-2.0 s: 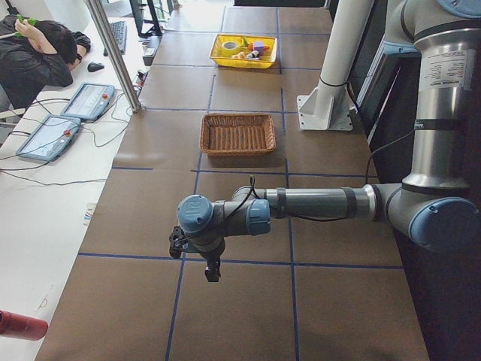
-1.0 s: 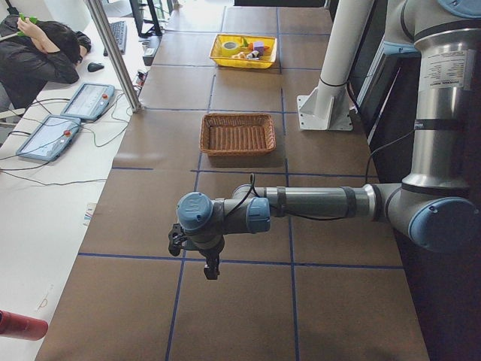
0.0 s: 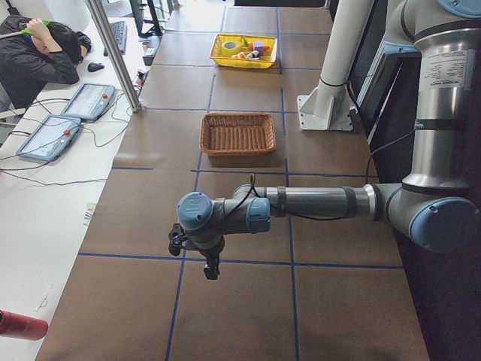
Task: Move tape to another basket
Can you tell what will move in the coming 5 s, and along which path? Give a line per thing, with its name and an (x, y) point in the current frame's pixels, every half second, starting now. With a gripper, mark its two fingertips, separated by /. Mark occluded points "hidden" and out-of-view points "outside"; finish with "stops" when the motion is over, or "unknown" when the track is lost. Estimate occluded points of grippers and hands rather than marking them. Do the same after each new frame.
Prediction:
yellow tape roll: (230, 49) (230, 49) (230, 49) (230, 49) (230, 49) (230, 49) (230, 49) (226, 46) (221, 41) (224, 42) (232, 45)
robot's left gripper: (217, 273)/(220, 245) (216, 273)/(219, 245) (216, 273)/(219, 245) (215, 272)/(219, 244) (215, 271)/(219, 244) (215, 271)/(219, 244) (215, 268)/(219, 241) (217, 264)/(221, 237) (213, 252)/(219, 226) (208, 227)/(215, 202) (213, 187)/(216, 163)
robot's right gripper: (224, 4)/outside (225, 19)/(226, 13) (229, 36)/(230, 29) (229, 45)/(230, 38) (229, 51)/(230, 44) (230, 52)/(231, 46) (231, 50)/(231, 49) (229, 47)/(230, 45) (224, 43)/(225, 43) (220, 44)/(221, 44) (225, 54)/(227, 55)

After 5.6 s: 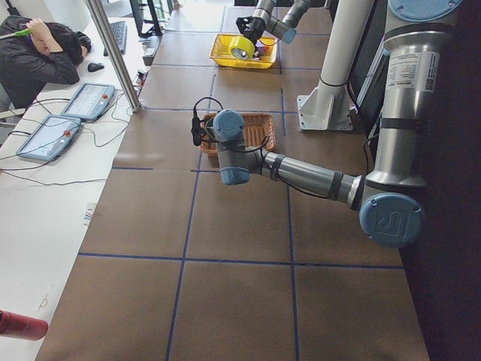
yellow tape roll: (242, 48) (256, 48) (269, 49) (281, 49) (281, 48) (282, 48) (282, 47) (282, 47) (281, 49) (280, 52) (274, 61)
robot's left gripper: (222, 147)/(220, 124) (233, 114)/(229, 91) (253, 77)/(246, 56) (263, 58)/(254, 38) (270, 54)/(260, 36) (278, 51)/(268, 34) (283, 47)/(272, 30) (283, 45)/(275, 31) (280, 38)/(279, 38) (279, 40)/(279, 40) (267, 51)/(267, 51)
robot's right gripper: (243, 58)/(244, 60) (257, 56)/(258, 59) (273, 57)/(274, 60) (283, 59)/(284, 62) (284, 59)/(285, 62) (282, 59)/(283, 62) (282, 59)/(282, 62) (282, 59)/(283, 62) (280, 54)/(283, 65) (279, 50)/(283, 65) (270, 49)/(274, 63)

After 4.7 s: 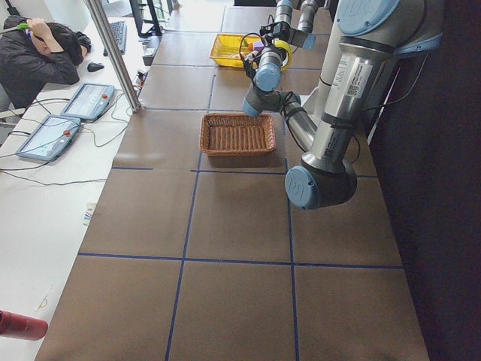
yellow tape roll: (279, 54) (270, 69) (261, 83) (254, 100) (248, 118) (243, 132) (240, 136) stops
robot's left gripper: (274, 45)/(274, 45) (262, 58)/(262, 58) (256, 77)/(255, 77) (253, 102)/(253, 101) (250, 116)/(250, 115) (242, 130)/(242, 127) (236, 137)/(236, 125) (222, 144)/(225, 130) (207, 174)/(212, 156) (201, 215)/(207, 192) (200, 247)/(206, 222)
robot's right gripper: (277, 49)/(281, 65) (257, 48)/(261, 60) (230, 44)/(234, 48) (219, 38)/(222, 35) (218, 26)/(218, 19) (219, 20)/(219, 13) (220, 18)/(220, 10) (231, 13)/(229, 7) (240, 9)/(238, 4) stops

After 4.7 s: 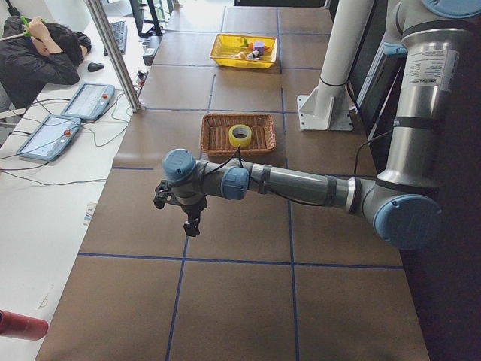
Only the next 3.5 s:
robot's left gripper: (197, 234)/(204, 210) (202, 256)/(208, 230) (204, 270)/(210, 242) (210, 274)/(214, 246) stops

